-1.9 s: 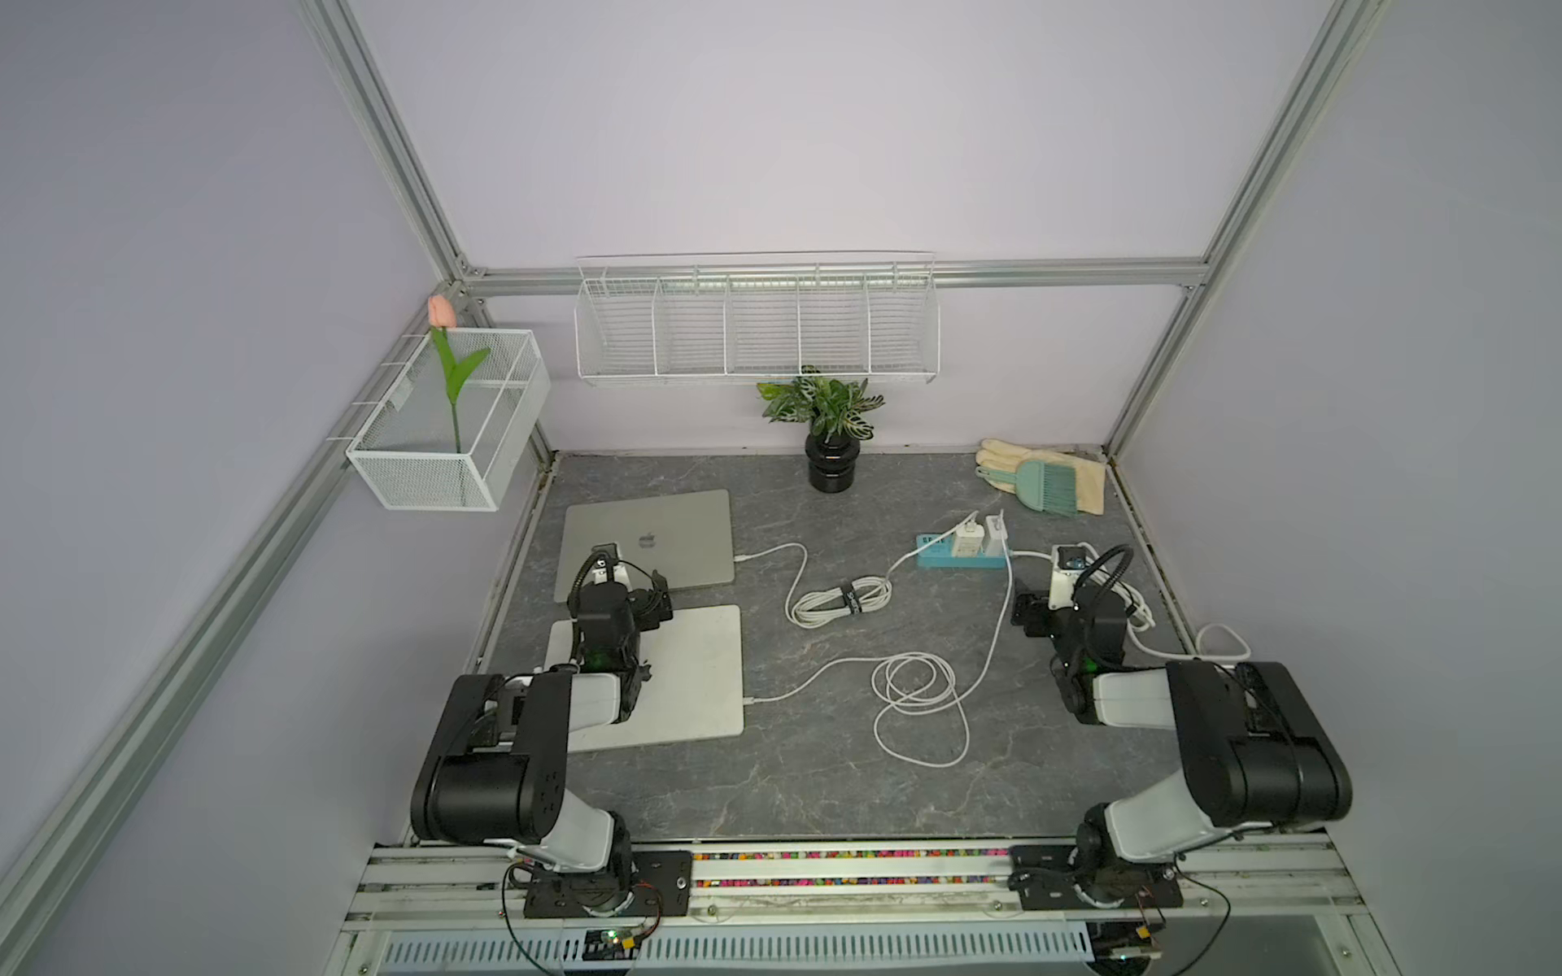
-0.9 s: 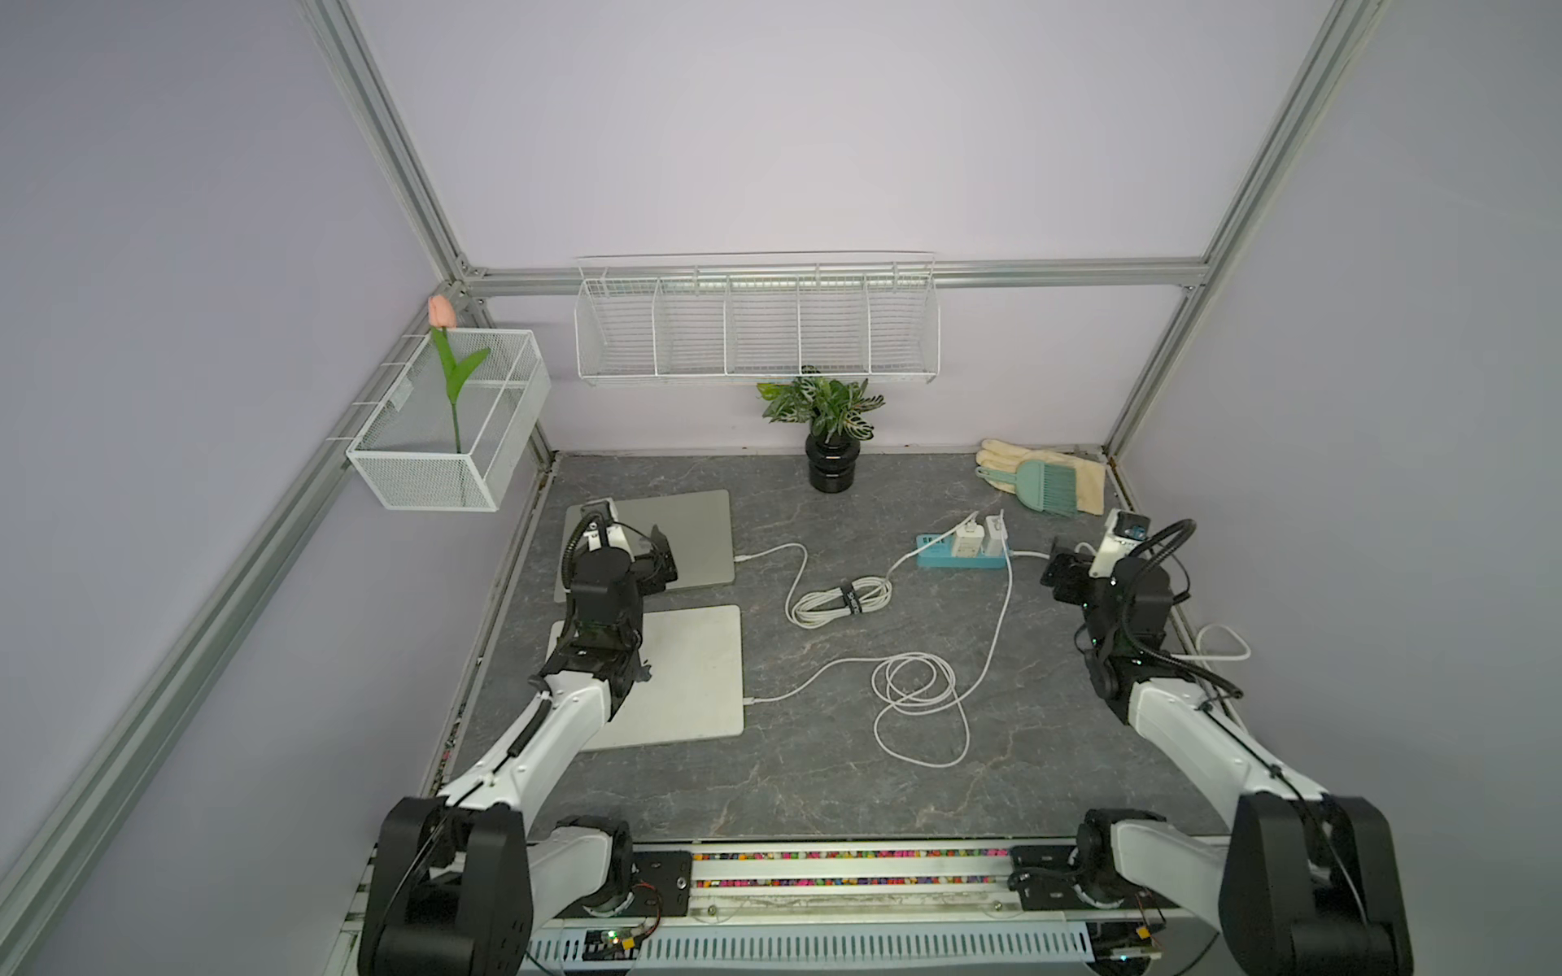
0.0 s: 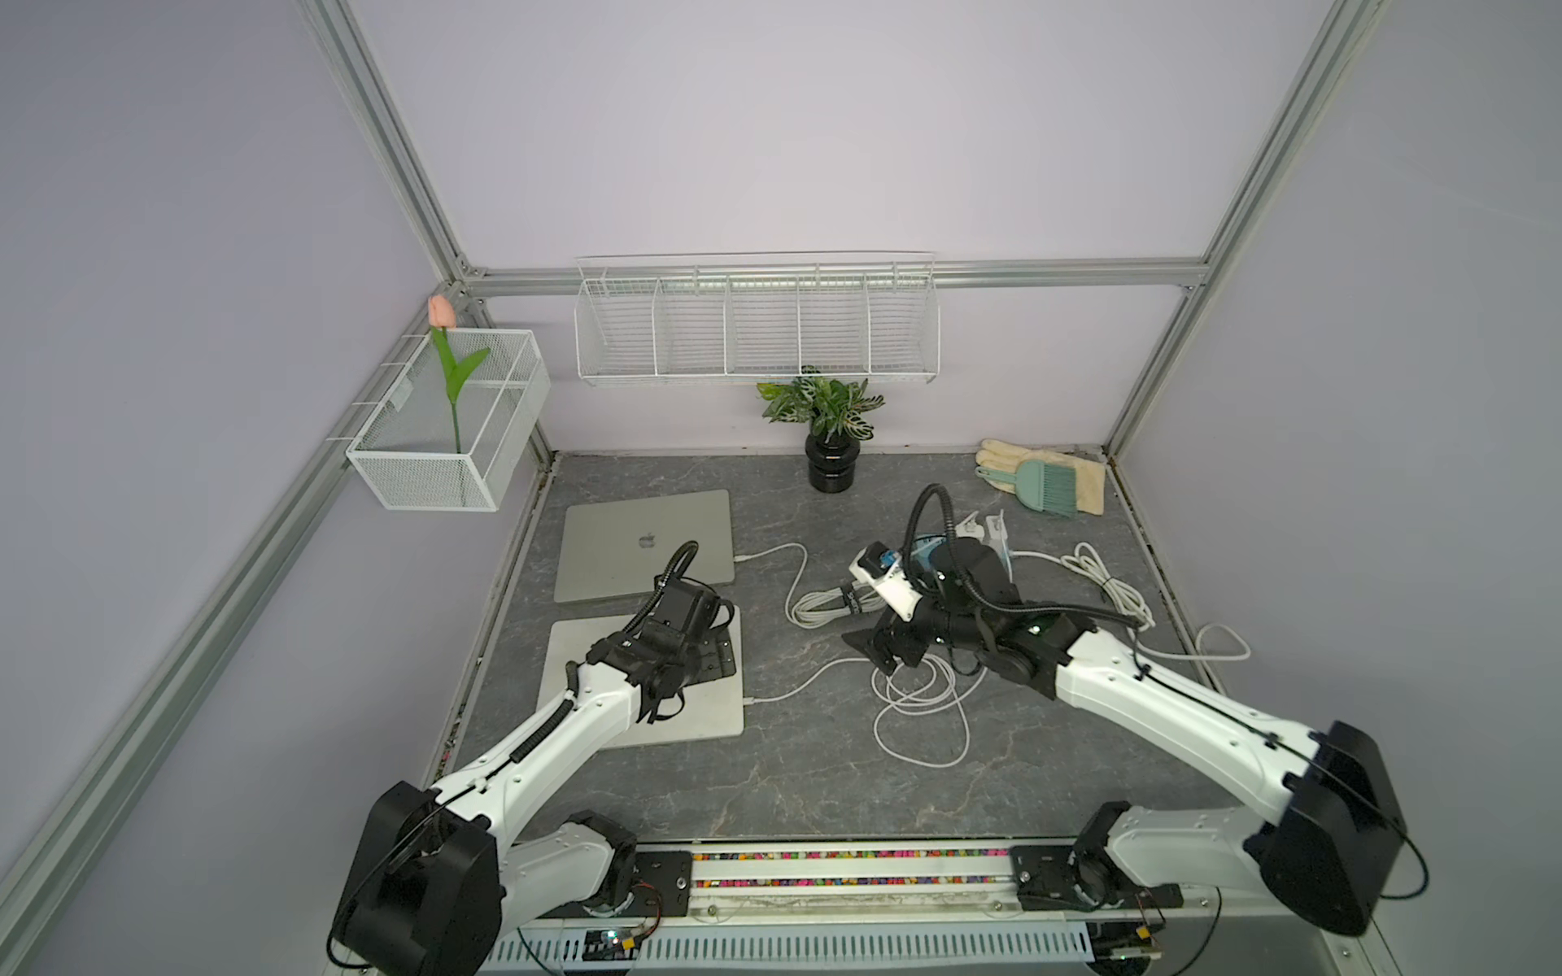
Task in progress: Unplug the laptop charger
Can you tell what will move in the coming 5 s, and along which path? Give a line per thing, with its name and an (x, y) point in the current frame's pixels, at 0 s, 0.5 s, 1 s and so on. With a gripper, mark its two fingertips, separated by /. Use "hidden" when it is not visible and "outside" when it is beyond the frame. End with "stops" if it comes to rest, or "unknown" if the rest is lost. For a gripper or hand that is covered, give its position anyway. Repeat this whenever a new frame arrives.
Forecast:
robot's left gripper: (664, 663)/(720, 649) (671, 674)/(733, 661) (686, 662)/(745, 654) (686, 659)/(740, 653) (687, 659)/(740, 654) (687, 660)/(740, 654) (687, 660)/(740, 654) (687, 660)/(740, 654) (683, 652)/(739, 645) (760, 524)/(817, 532) (896, 479)/(947, 502)
robot's right gripper: (844, 638)/(877, 588) (804, 702)/(812, 641) (783, 691)/(787, 632) (795, 709)/(794, 654) (792, 701)/(790, 670) (794, 702)/(793, 687) (794, 697)/(794, 694) (813, 697)/(813, 694) (826, 703)/(828, 675) (838, 589)/(855, 562) (943, 516)/(975, 503)

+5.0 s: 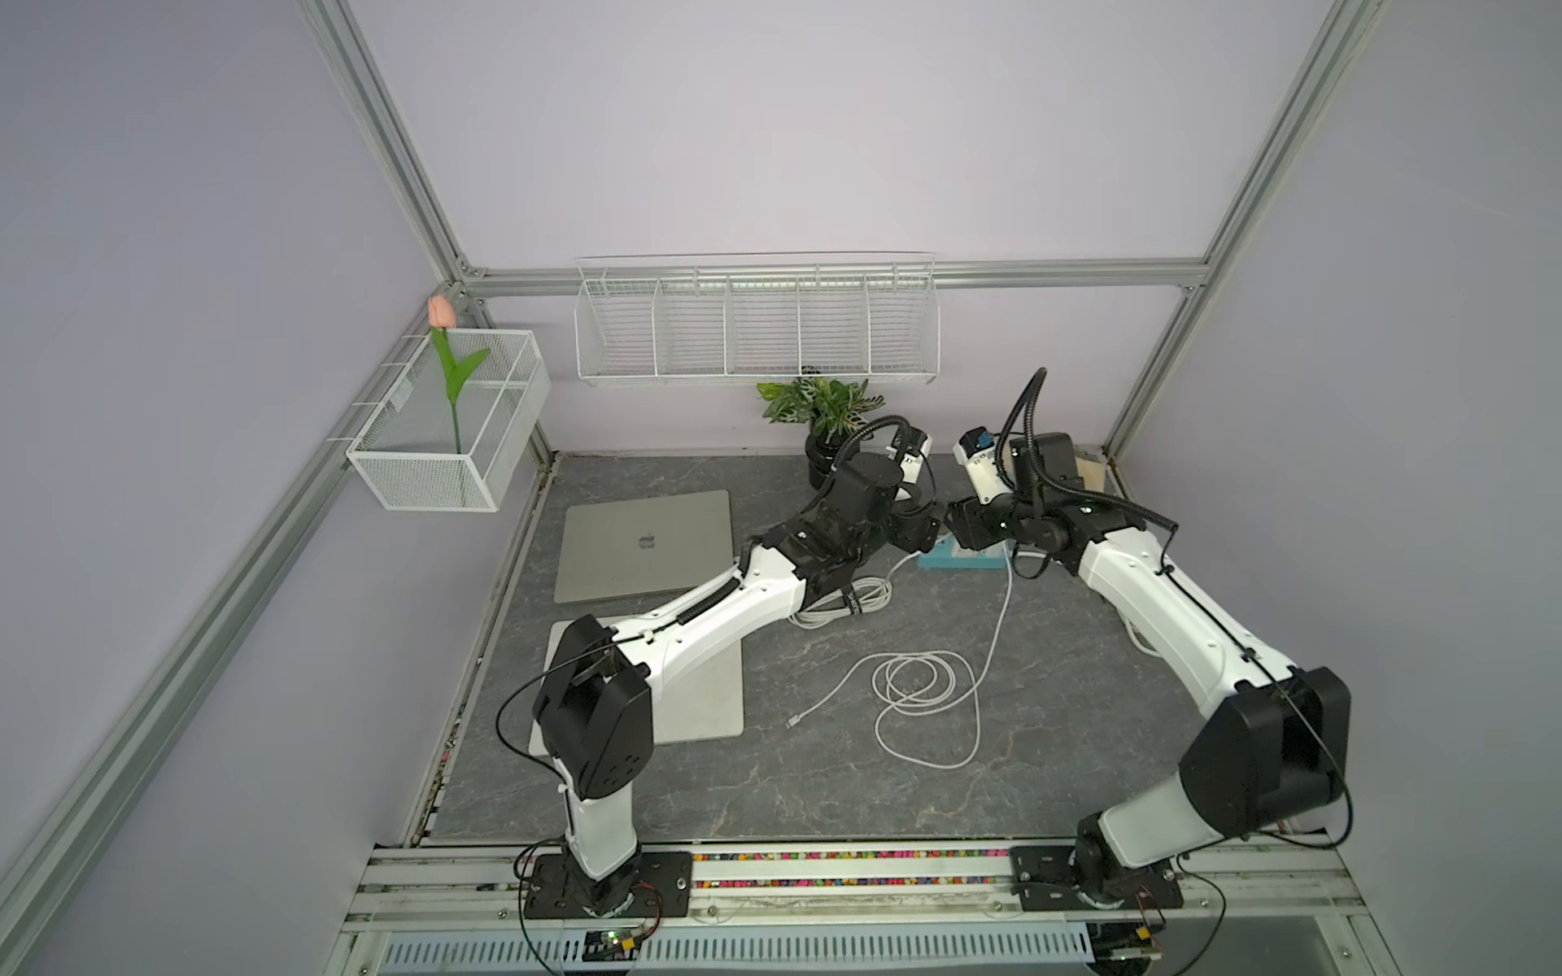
robot's left gripper: (896, 479)/(947, 503) (993, 463)/(1044, 491) (1000, 507)/(1044, 529) (1004, 512)/(1043, 532) (1027, 500)/(1064, 514) (1025, 501)/(1059, 512) (1020, 514)/(1053, 526) (1029, 521)/(1051, 528) (1029, 527)/(1048, 534) (995, 518)/(1019, 526) (1012, 511)/(1032, 517)
robot's right gripper: (943, 516)/(974, 503) (1015, 493)/(1051, 494) (1029, 502)/(1064, 508) (1020, 501)/(1053, 507) (1024, 502)/(1056, 509) (1025, 515)/(1055, 524) (1022, 519)/(1051, 527) (1022, 522)/(1051, 532) (1021, 529)/(1050, 538) (1048, 525)/(1077, 537) (1039, 520)/(1066, 531)

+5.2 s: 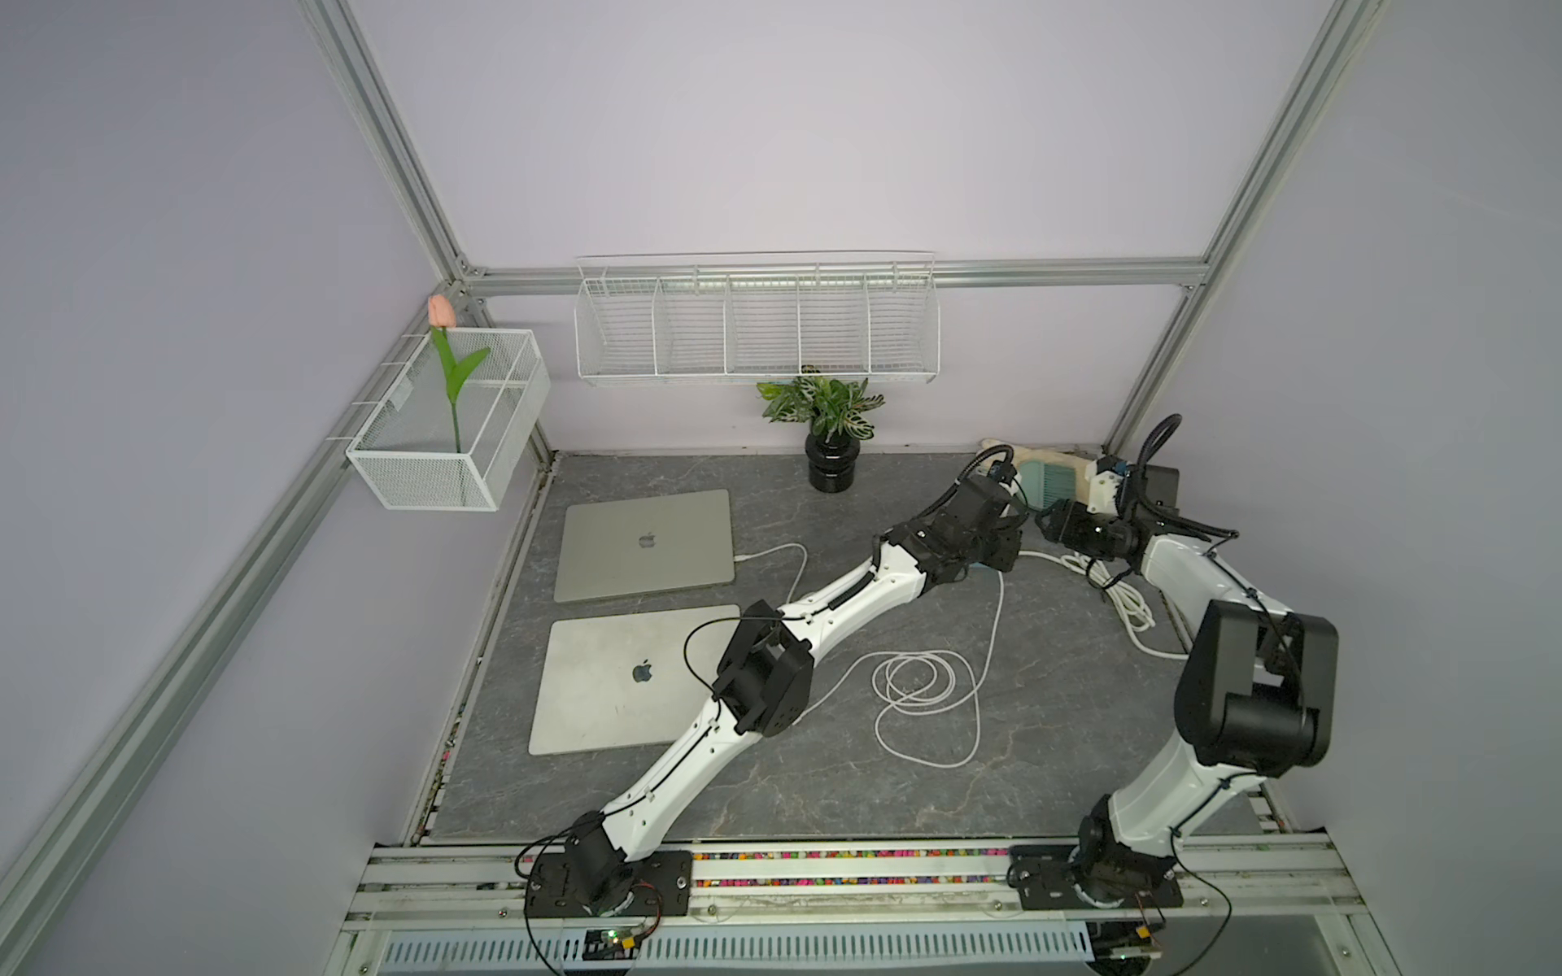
robot's right gripper: (1037, 518)/(1064, 529) (1015, 517)/(1041, 528) (998, 504)/(1023, 514) (994, 515)/(1018, 525) stops

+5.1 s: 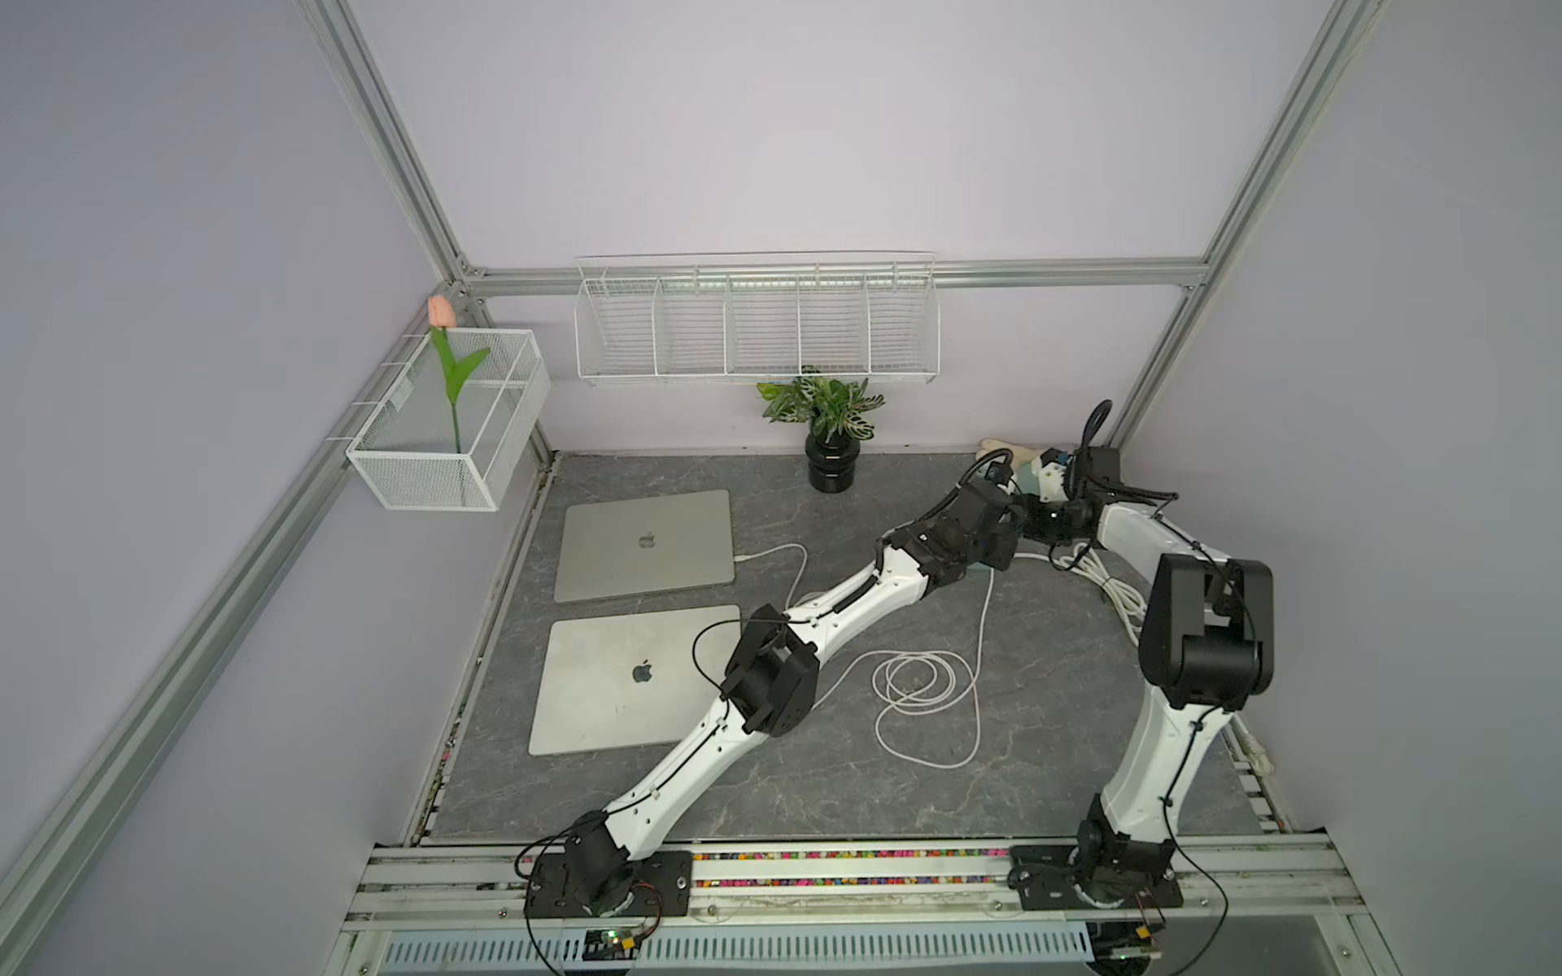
loosely coiled white cable: (923, 683) (923, 683) (923, 683) (923, 683) (923, 683) (923, 683) (925, 674) (935, 625) (940, 609) (938, 616) (930, 629)
robot's left gripper: (1009, 530)/(1010, 531) (1010, 526)/(1011, 527) (1010, 524)/(1012, 525) (1011, 521)/(1013, 522) (1011, 519)/(1013, 520) (1003, 518)/(1005, 519) (1005, 519)/(1007, 519) (1042, 407)/(1044, 408) (988, 519)/(990, 519) (925, 615)/(927, 616) (839, 714)/(841, 715)

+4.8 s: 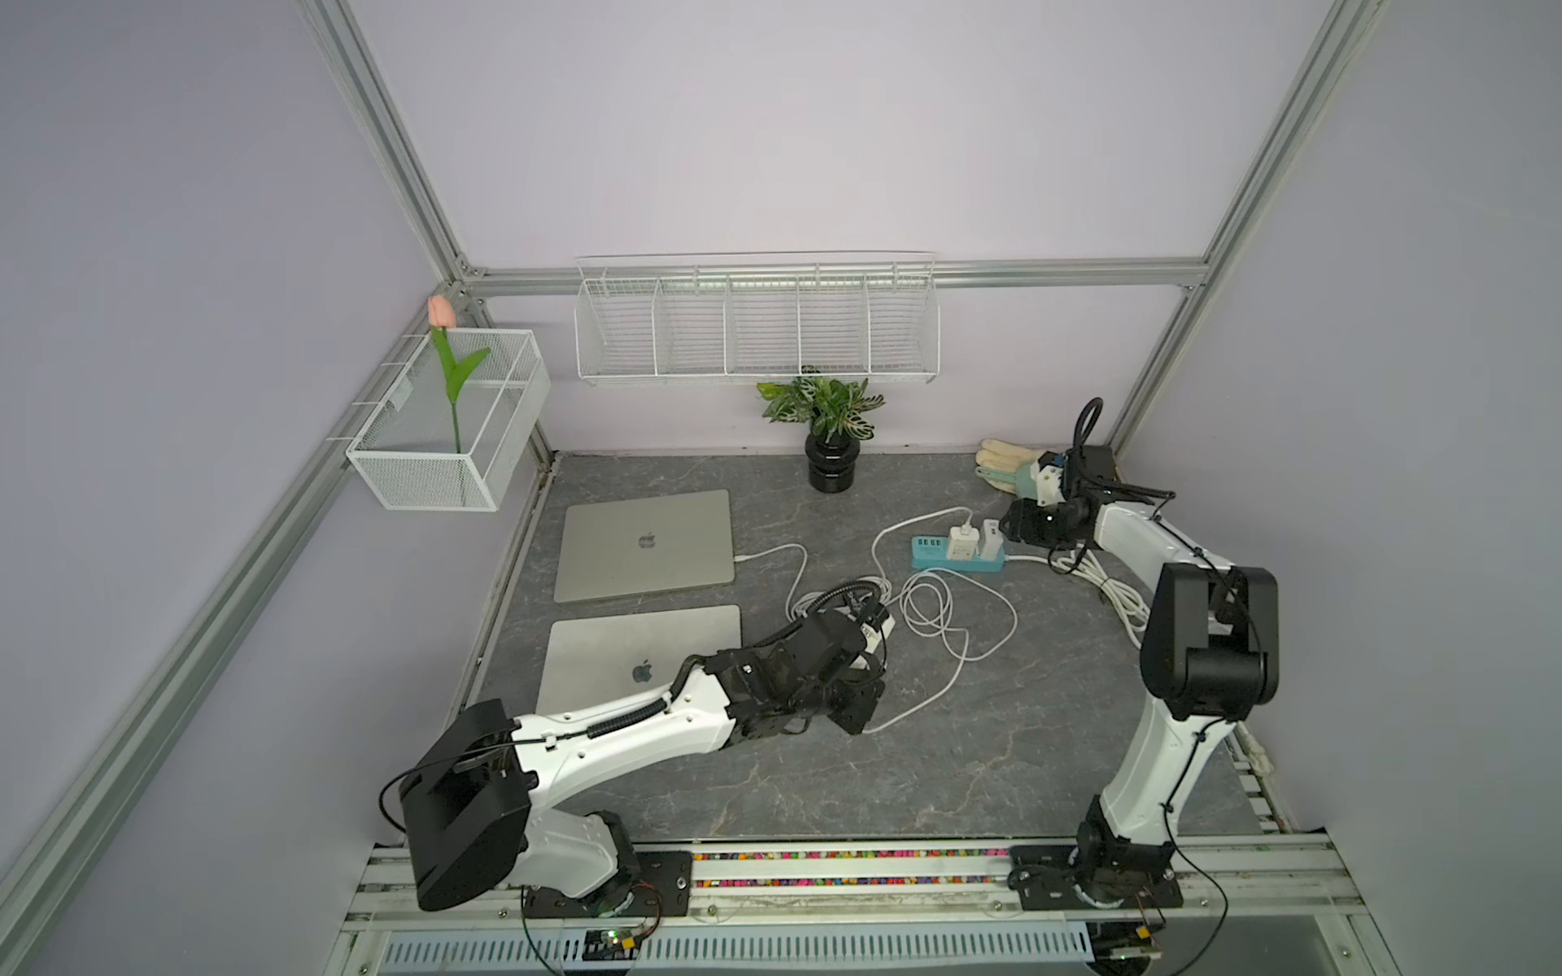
white charger brick: (991, 537) (991, 537) (991, 537) (991, 537) (991, 537) (994, 535) (988, 563) (932, 642) (889, 665) stops
robot's left gripper: (874, 684)/(876, 685) (834, 689)/(836, 690) (814, 624)/(860, 644) (806, 608)/(853, 626) (804, 608)/(851, 626) (802, 611)/(850, 629) (783, 601)/(830, 612) (753, 594)/(799, 598) (740, 589)/(785, 589) (715, 588)/(760, 582) (650, 537)/(701, 520)
robot's right gripper: (1001, 528)/(1027, 534) (1000, 556)/(1030, 559) (993, 526)/(1024, 529) (980, 528)/(1009, 529) (980, 531)/(997, 531) (981, 528)/(998, 527) (1005, 533)/(1022, 533) (913, 635)/(926, 635) (883, 658)/(899, 657) (882, 650)/(915, 641) (810, 589)/(840, 569)

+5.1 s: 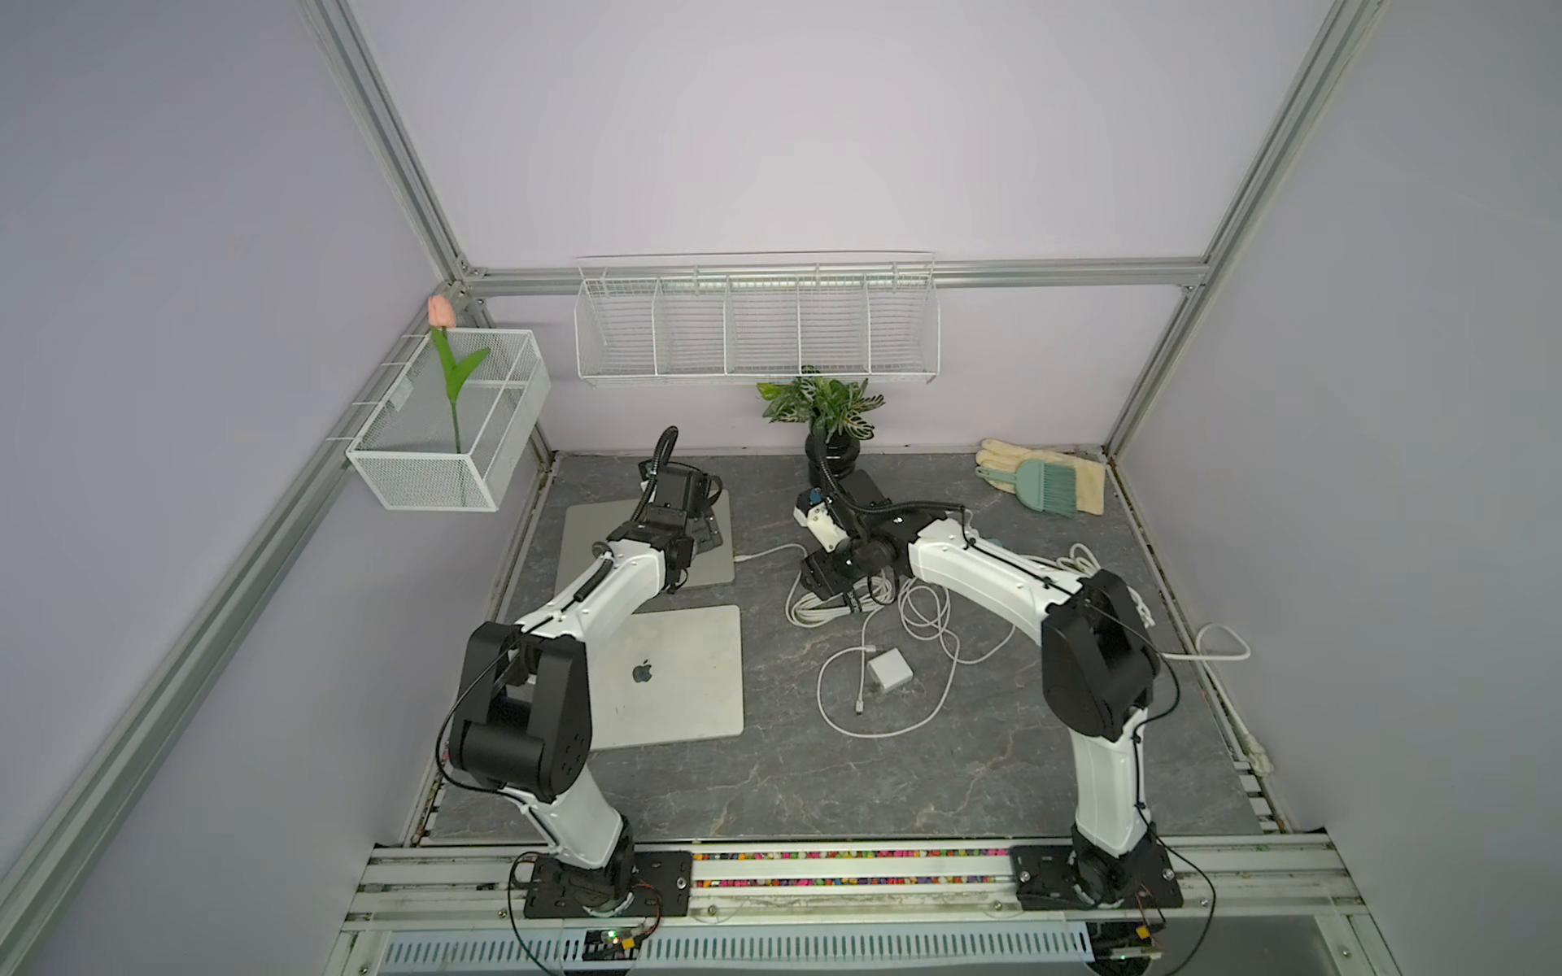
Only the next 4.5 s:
robot's left gripper: (649, 540)/(700, 524) (698, 566)/(748, 560) (698, 571)/(747, 566) (688, 575)/(734, 571) stops
robot's right gripper: (803, 583)/(834, 564) (790, 568)/(820, 553) (794, 569)/(813, 560) (803, 568)/(808, 565) (814, 571)/(818, 570) (823, 566)/(826, 565) (845, 552)/(848, 550) (793, 549)/(817, 536) (792, 572)/(817, 557) (800, 572)/(814, 564)

